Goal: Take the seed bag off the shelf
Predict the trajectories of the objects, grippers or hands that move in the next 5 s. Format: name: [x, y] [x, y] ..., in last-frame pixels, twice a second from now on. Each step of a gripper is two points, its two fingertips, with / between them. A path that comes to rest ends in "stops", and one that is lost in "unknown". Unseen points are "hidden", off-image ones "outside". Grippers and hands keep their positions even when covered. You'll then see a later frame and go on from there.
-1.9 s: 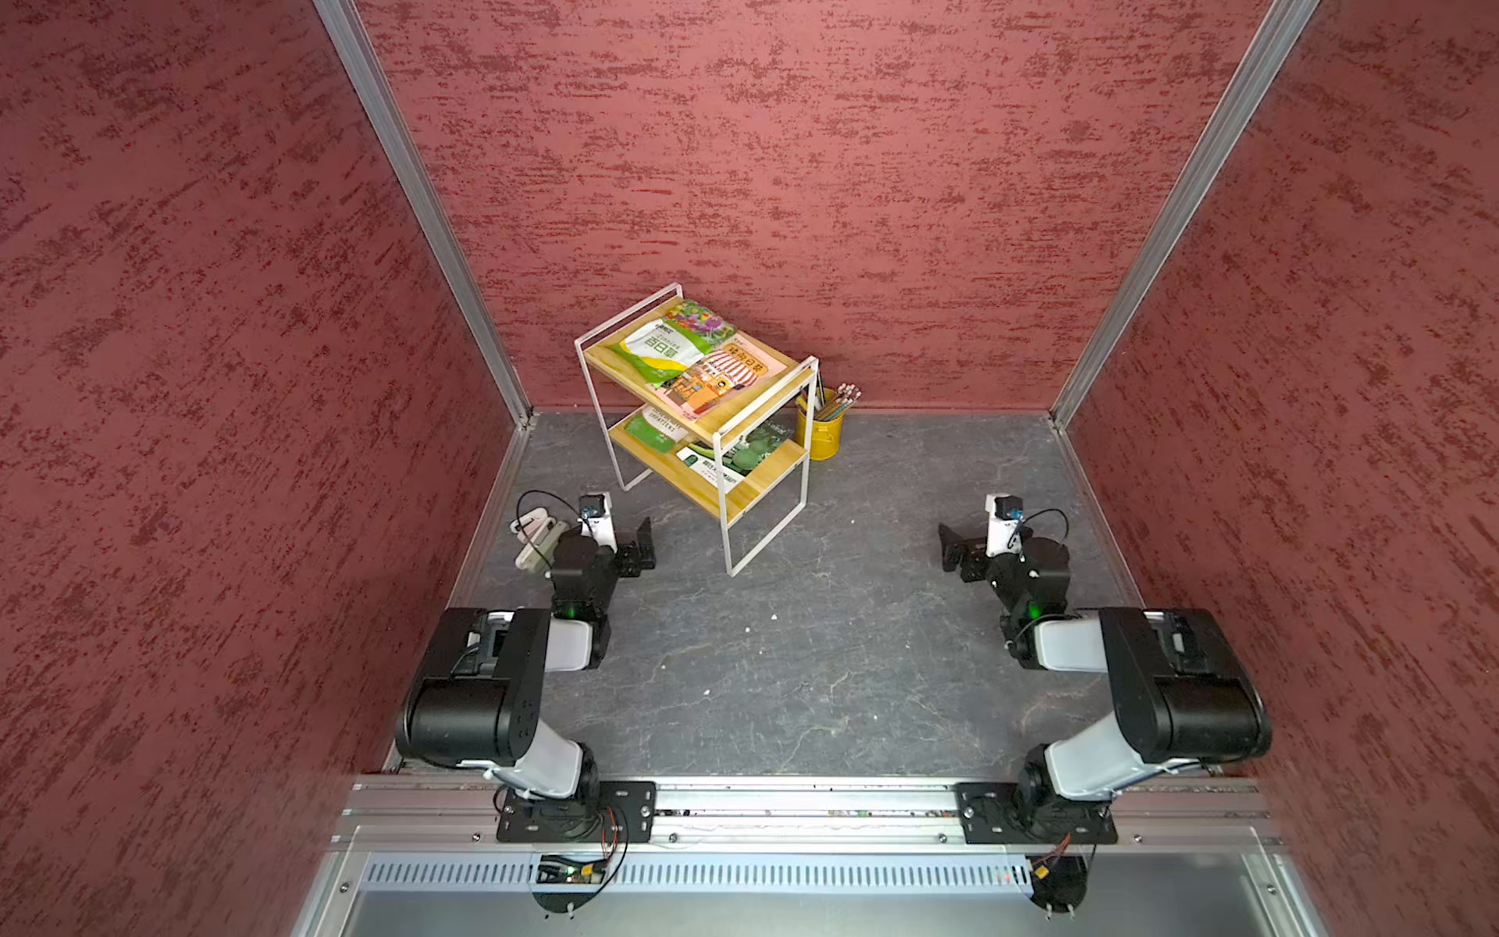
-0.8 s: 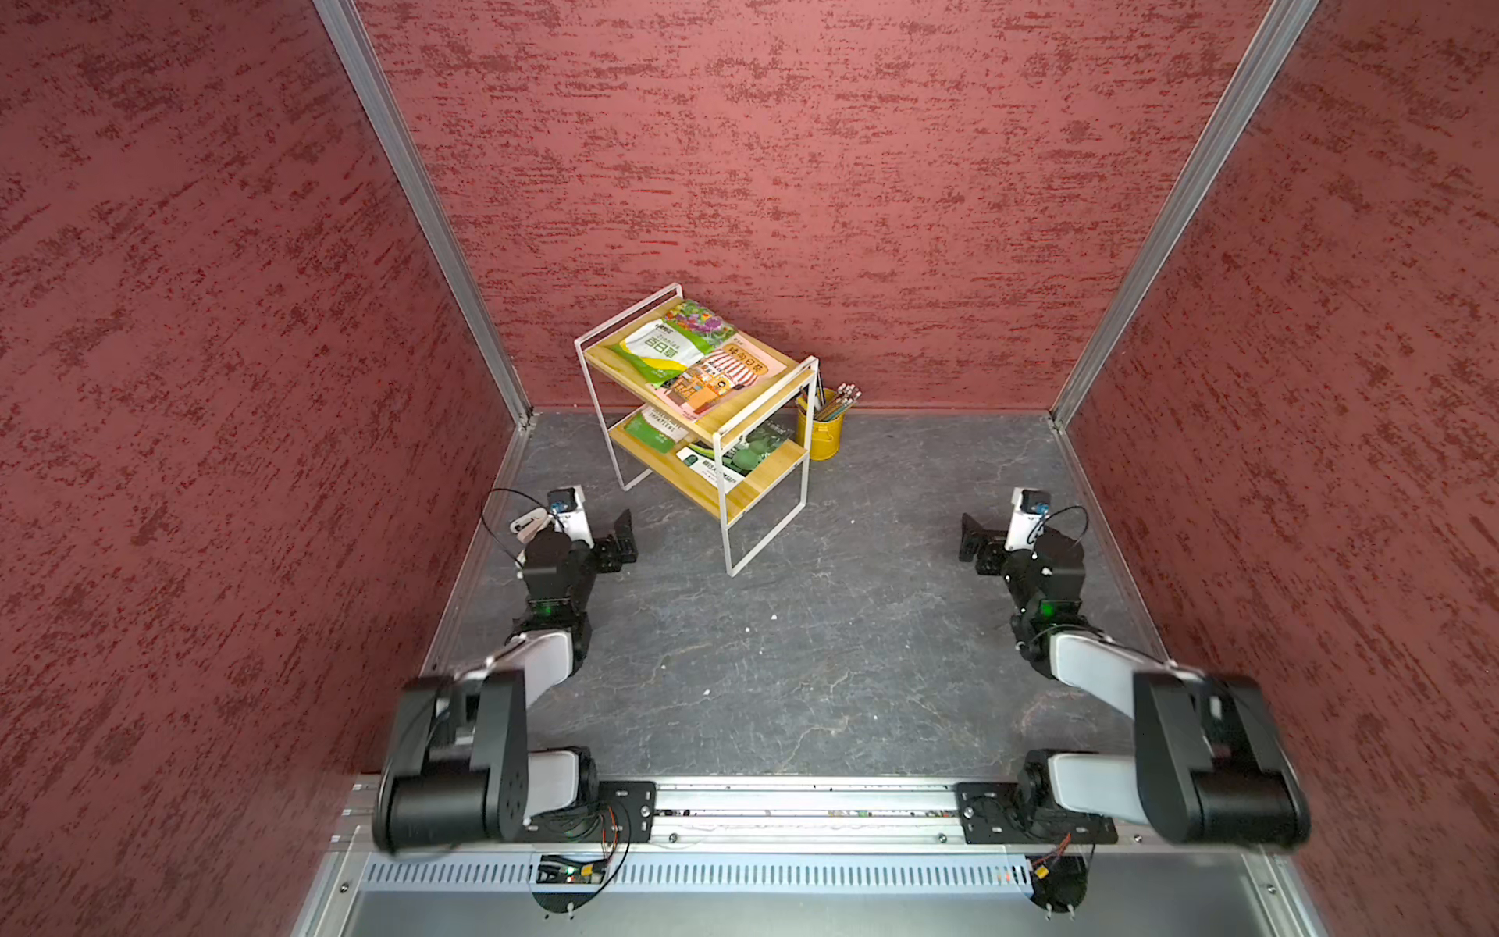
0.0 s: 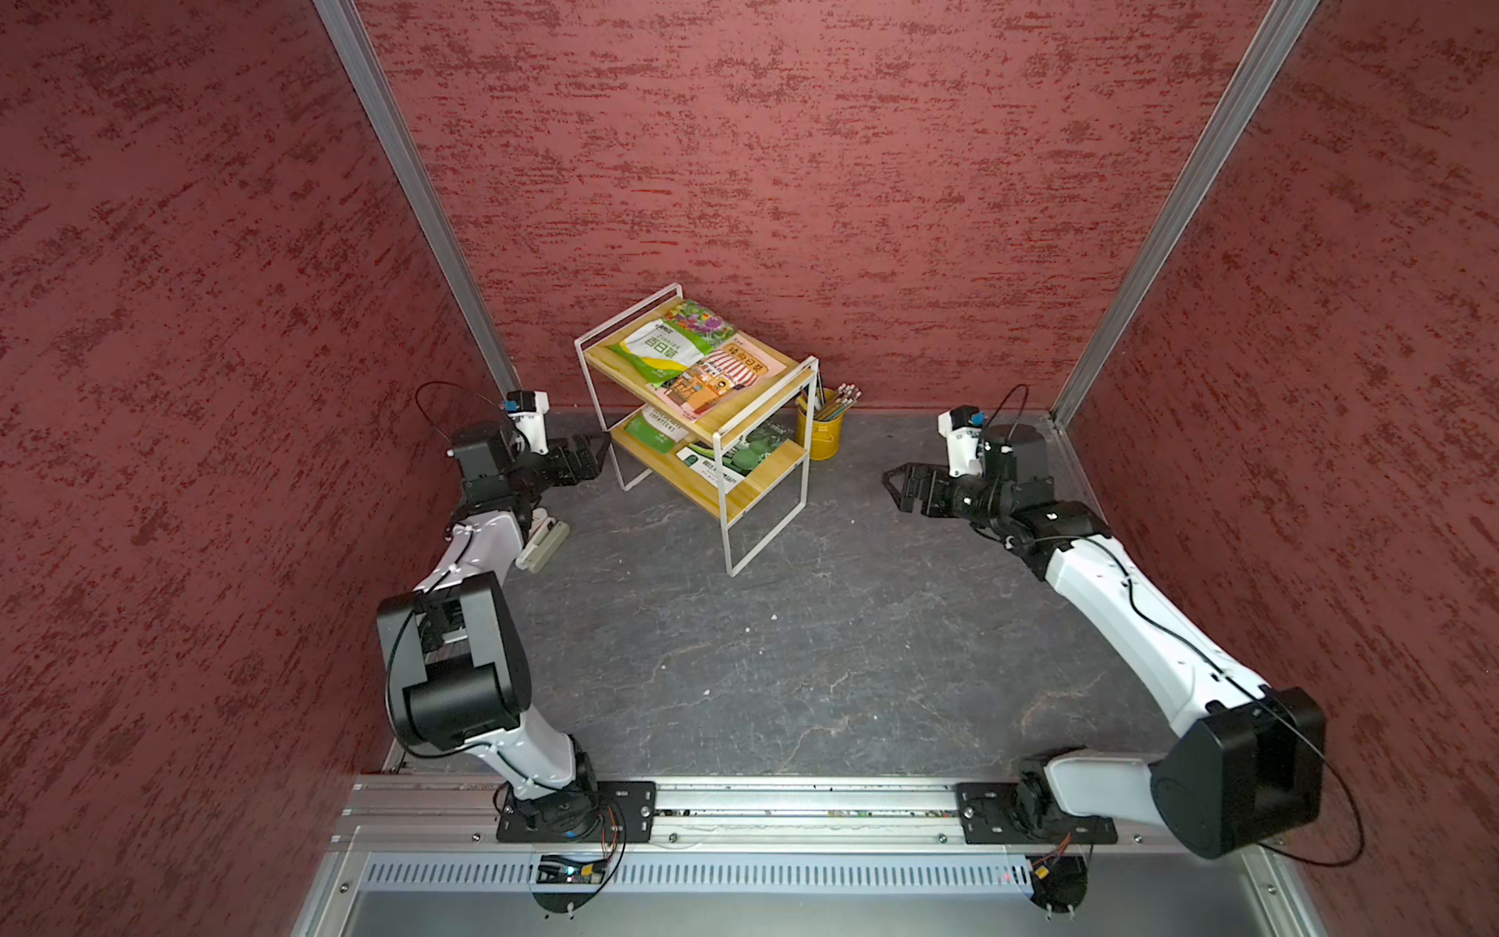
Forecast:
wooden two-tier shelf with white frame: [700, 424] [700, 424] [706, 427] [721, 434] [761, 448] [797, 459] stops
green seed bag with yellow stripe: [672, 342] [672, 342] [677, 347] [689, 358] [725, 380] [757, 396] stops
pink-orange seed bag with striped awning picture: [721, 377] [721, 377] [729, 380] [748, 387] [795, 402] [834, 412] stops
green and white seed bag with pink flowers: [672, 424] [672, 424] [676, 427] [687, 434] [718, 458] [743, 478] stops
dark green and white seed bag: [733, 452] [733, 452] [738, 455] [750, 462] [790, 476] [823, 485] stops
robot's left gripper: [566, 439]/[609, 435] [571, 394]/[608, 397] [600, 379]/[624, 388] [613, 403]/[635, 412] [674, 439]/[708, 448] [707, 474]/[752, 479] [650, 546]/[707, 535] [604, 464]/[671, 441] [651, 396]/[712, 379] [675, 424]/[734, 411] [684, 434]/[744, 429]
robot's right gripper: [883, 478]/[930, 480] [850, 485]/[895, 484] [828, 475]/[873, 472] [829, 478]/[873, 475] [853, 503]/[900, 498] [898, 522]/[953, 524] [930, 529]/[989, 541] [952, 496]/[1013, 514] [938, 434]/[996, 460] [948, 466]/[1007, 493] [944, 481]/[1004, 508]

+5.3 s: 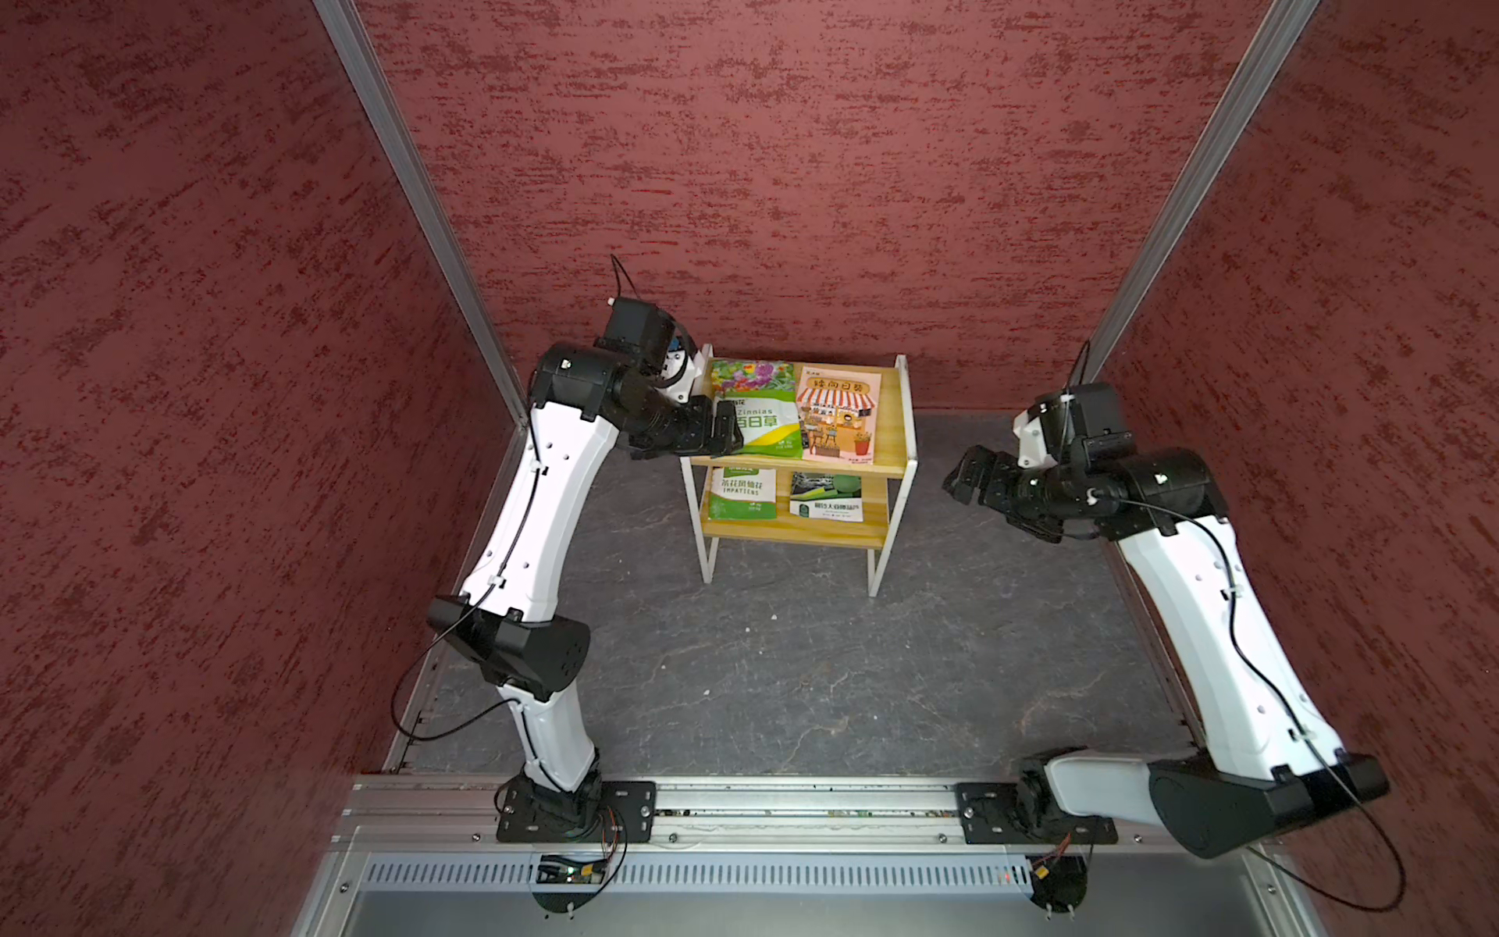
robot's left gripper: [680, 447]/[741, 444] [677, 436]/[740, 433] [689, 415]/[748, 409] [692, 426]/[752, 425] [692, 430]/[752, 429] [673, 395]/[735, 389] [704, 400]/[762, 396] [700, 408]/[760, 406] [699, 403]/[758, 401] [698, 386]/[759, 384] [591, 373]/[653, 346]
robot's right gripper: [946, 484]/[1005, 512] [951, 487]/[1010, 515] [954, 498]/[1013, 528] [955, 504]/[1015, 535] stops

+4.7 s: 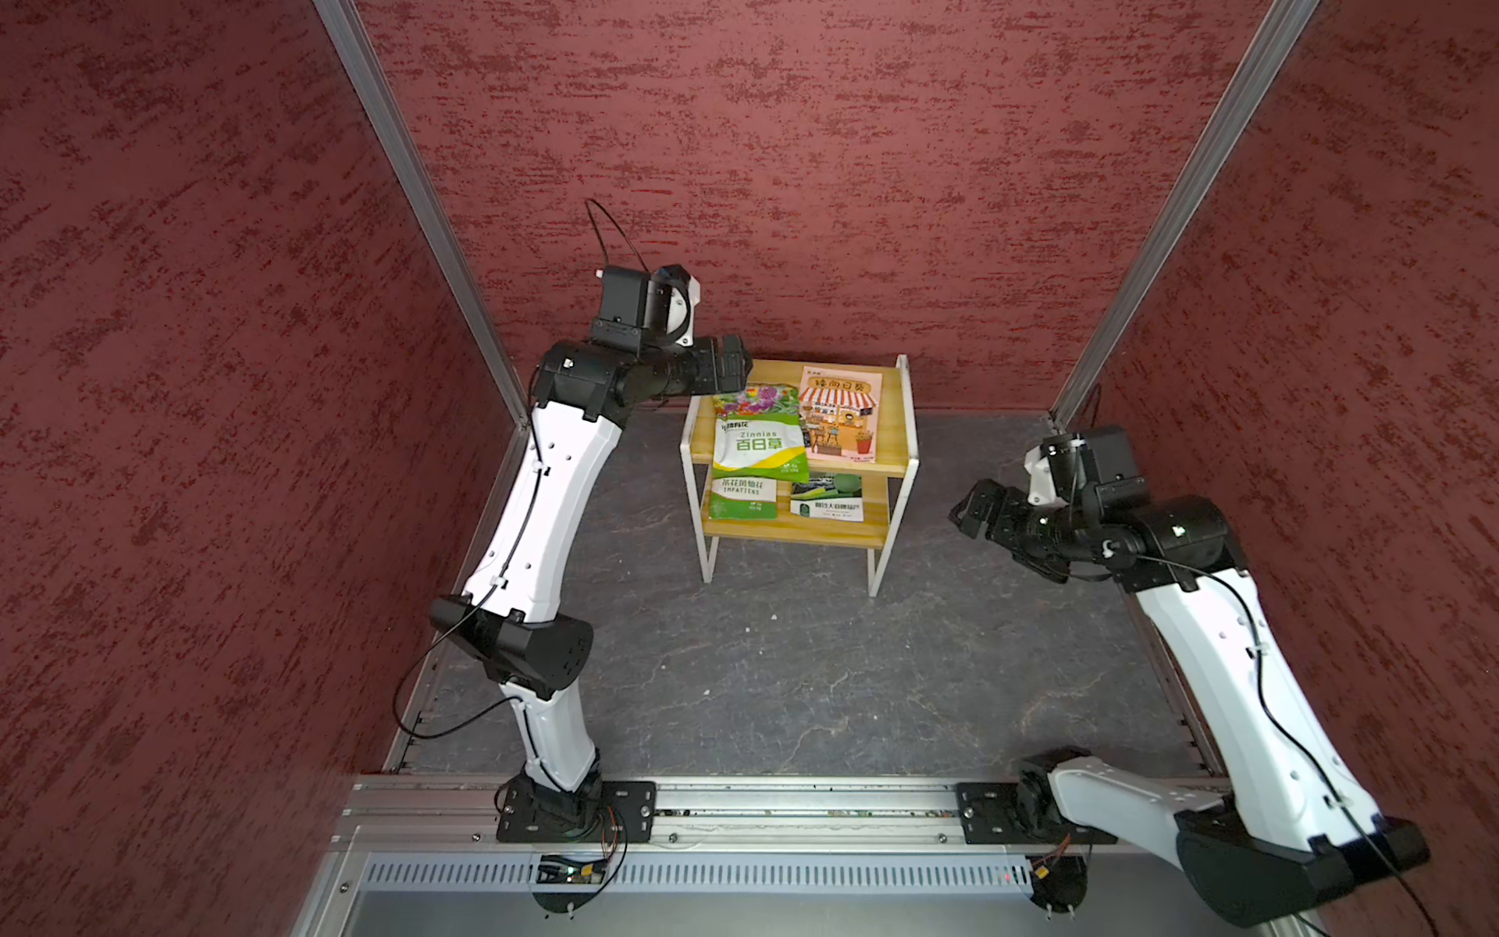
green seed bag with yellow stripe: [759, 431] [759, 431] [759, 431] [759, 431] [759, 431] [759, 431] [761, 430] [769, 422] [769, 416] [759, 408] [645, 423]
robot's left gripper: [686, 367]/[748, 361] [600, 438]/[657, 404] [686, 529]/[733, 489] [712, 495]/[757, 453] [729, 467]/[767, 422] [733, 469]/[766, 430] [736, 464]/[762, 429] [748, 452]/[760, 433] [757, 450]/[758, 449] [742, 426]/[743, 425] [621, 397]/[622, 396]

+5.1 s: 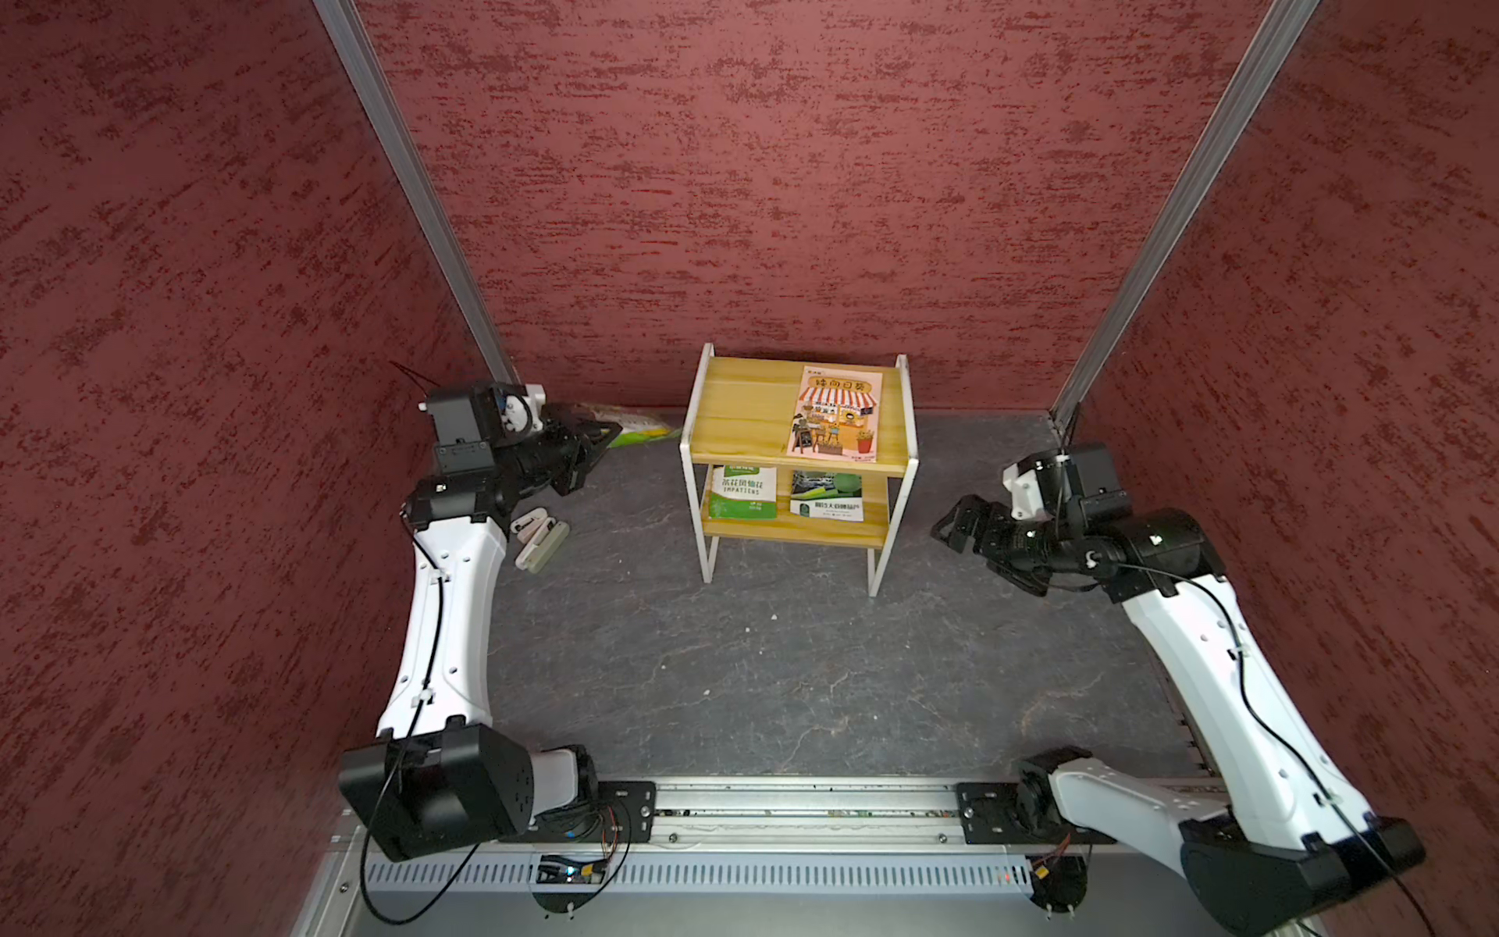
green seed bag with yellow stripe: [623, 426] [645, 555] [656, 574] stops
robot's left gripper: [620, 429]/[620, 428] [632, 556]/[632, 555] [590, 615]/[625, 565] [580, 494]/[627, 451] [621, 488]/[673, 451] [626, 492]/[677, 455] [630, 506]/[681, 469] [630, 511]/[682, 474] [631, 515]/[682, 478] [628, 529]/[678, 491] [627, 532]/[678, 494]
robot's right gripper: [933, 532]/[986, 563] [927, 536]/[980, 568] [924, 537]/[976, 570] [927, 445]/[983, 475] [859, 365]/[915, 386] [778, 405]/[834, 414] [769, 432]/[827, 437] [773, 436]/[832, 440] [761, 397]/[821, 401] [754, 414]/[814, 417] [760, 418]/[819, 422]

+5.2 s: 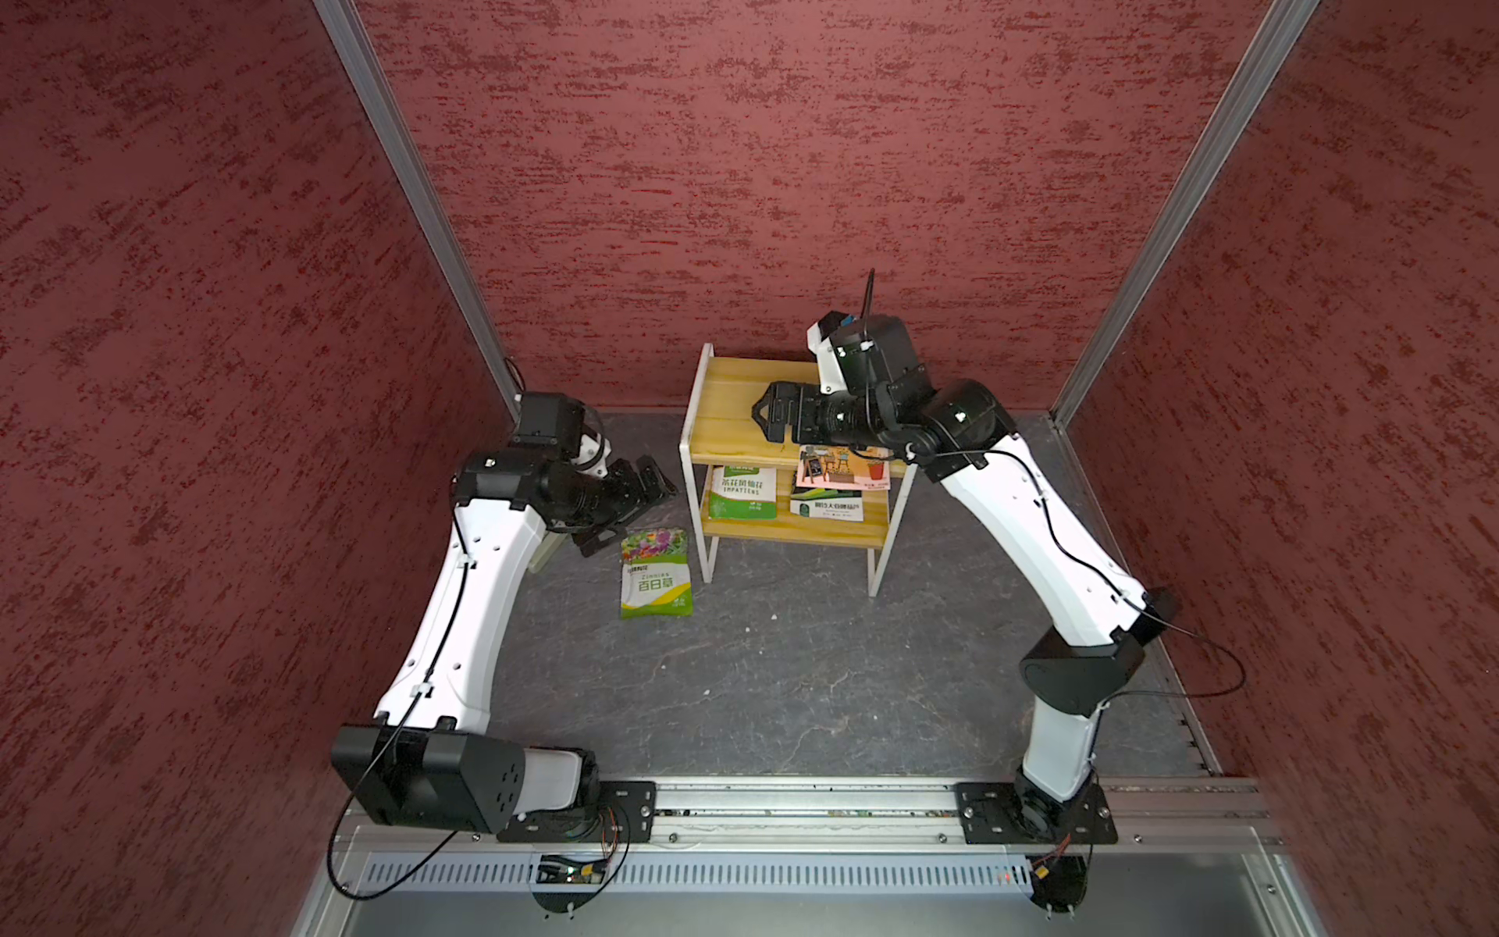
pink-orange seed bag with striped awning picture: [843, 438] [843, 438] [843, 438] [843, 438] [823, 429] [807, 407] [928, 368] [946, 519] [941, 587] stops
robot's left gripper: [626, 531]/[677, 494] [613, 530]/[664, 493] [609, 535]/[661, 499] [609, 542]/[662, 507] [611, 543]/[663, 509] [612, 543]/[664, 509] [608, 542]/[660, 508] [606, 552]/[657, 516] [607, 561]/[658, 525] [622, 550]/[668, 512] [661, 523]/[703, 491]
robot's right gripper: [760, 408]/[819, 413] [814, 415]/[876, 427] [878, 488]/[936, 513] [823, 457]/[876, 483] [830, 445]/[849, 457] [833, 438]/[834, 438] [939, 399]/[939, 400] [971, 531]/[971, 532] [970, 606]/[970, 606] [977, 569]/[1035, 594] [956, 600]/[1010, 638]

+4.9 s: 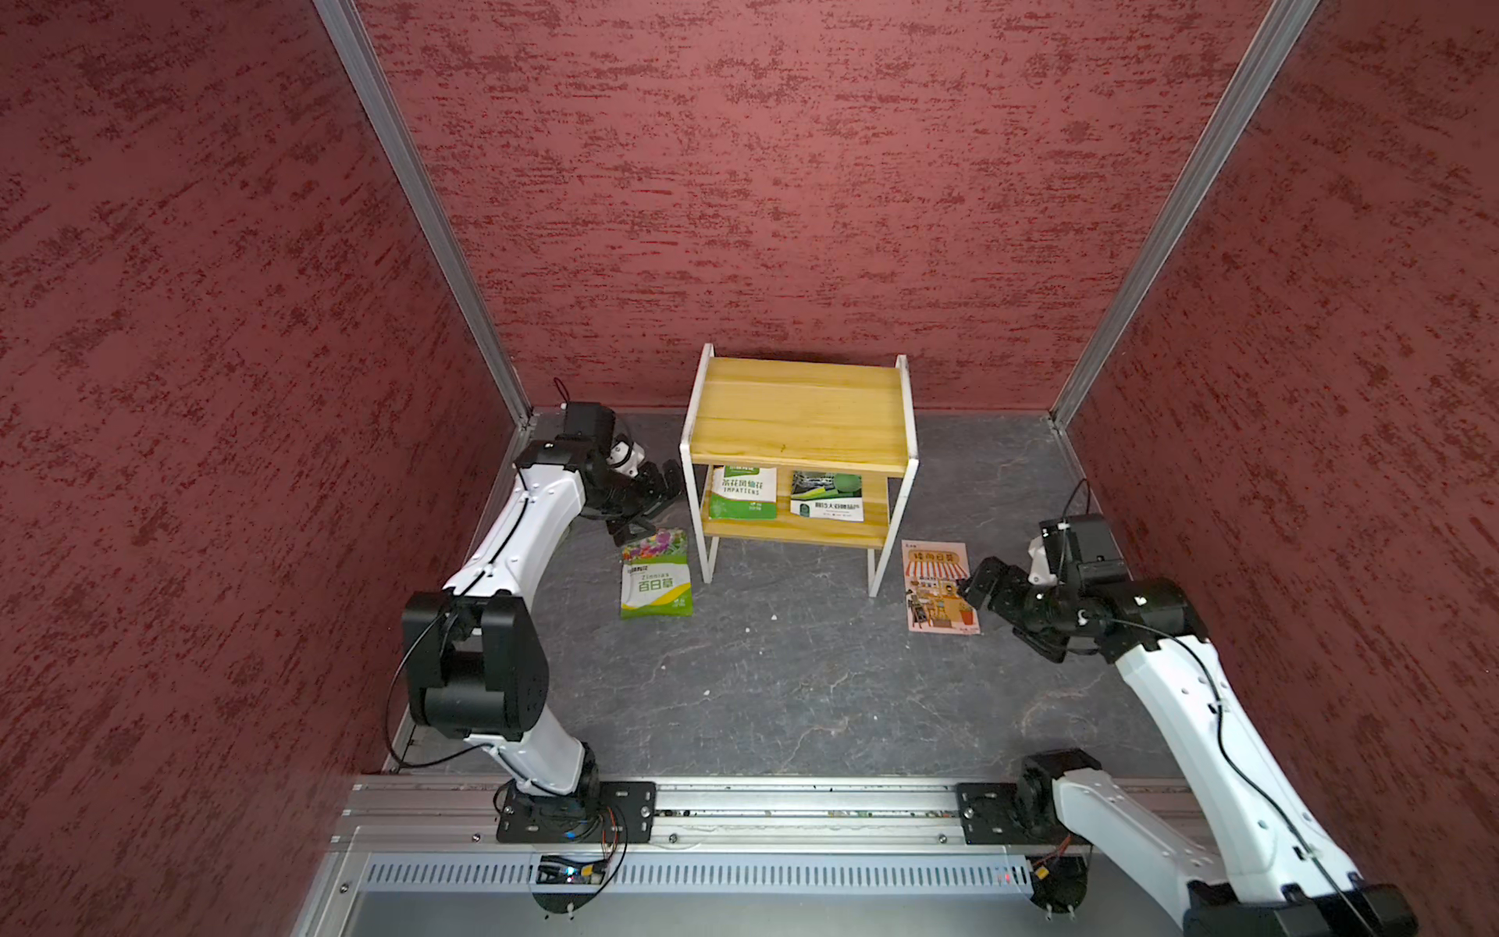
green and white seed bag with pink flowers: [745, 480] [745, 480] [747, 483] [754, 499] [756, 511] [754, 511] stops
robot's left gripper: [656, 528]/[699, 495] [684, 494]/[725, 466] [701, 500]/[744, 474] [707, 518]/[750, 494] [710, 524]/[754, 501] [703, 518]/[749, 494] [672, 508]/[715, 476] [629, 540]/[672, 503] [627, 560]/[670, 523] [628, 570]/[670, 532] [627, 576]/[670, 538]
robot's right gripper: [960, 590]/[1014, 628] [952, 613]/[1004, 653] [945, 621]/[997, 663] [943, 624]/[994, 666] [933, 622]/[985, 663] [912, 611]/[962, 646] [831, 597]/[879, 620] [769, 563]/[809, 583] [751, 550]/[786, 569] [749, 536]/[774, 552] [756, 535]/[760, 539]

